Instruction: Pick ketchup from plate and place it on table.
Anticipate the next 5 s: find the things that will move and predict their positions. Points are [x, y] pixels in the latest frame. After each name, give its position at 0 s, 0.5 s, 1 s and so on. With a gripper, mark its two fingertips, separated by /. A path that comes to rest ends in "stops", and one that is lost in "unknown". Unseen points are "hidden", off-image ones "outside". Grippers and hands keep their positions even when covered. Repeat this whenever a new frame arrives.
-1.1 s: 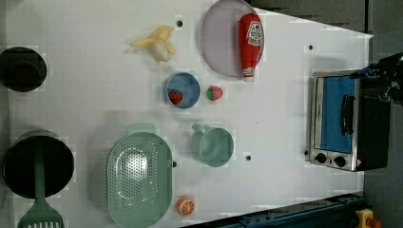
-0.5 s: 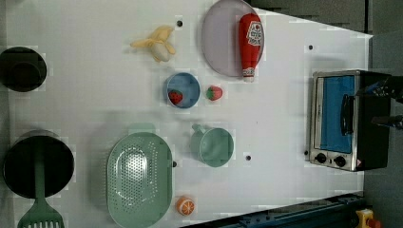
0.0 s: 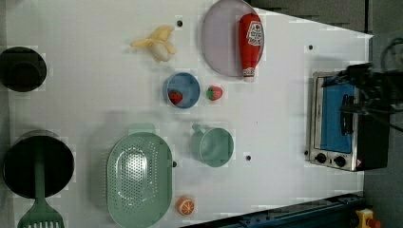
red ketchup bottle: [251, 45] [251, 45] [251, 45] [251, 45] [251, 43] [259, 44] [273, 50] [286, 55] [317, 69] [324, 92] [276, 119]
robot gripper: [322, 85]/[340, 110] [291, 77]/[311, 96] [272, 68]/[291, 82] [254, 60]/[273, 68] [247, 49]/[264, 53] [251, 45]/[267, 49] [264, 50]/[281, 55] [276, 56]/[294, 60] [305, 69]/[323, 74] [311, 92]/[328, 97] [265, 119]/[281, 125]

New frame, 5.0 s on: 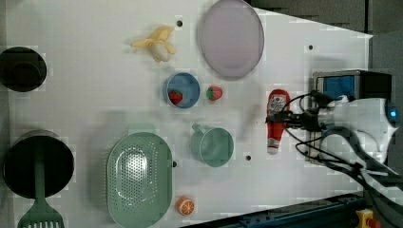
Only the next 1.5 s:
red ketchup bottle: [277, 119] [266, 114] [263, 115] [260, 116]
robot gripper: [266, 120]/[281, 125] [257, 115]/[273, 121] [281, 104]/[299, 116] [299, 97]/[317, 113]

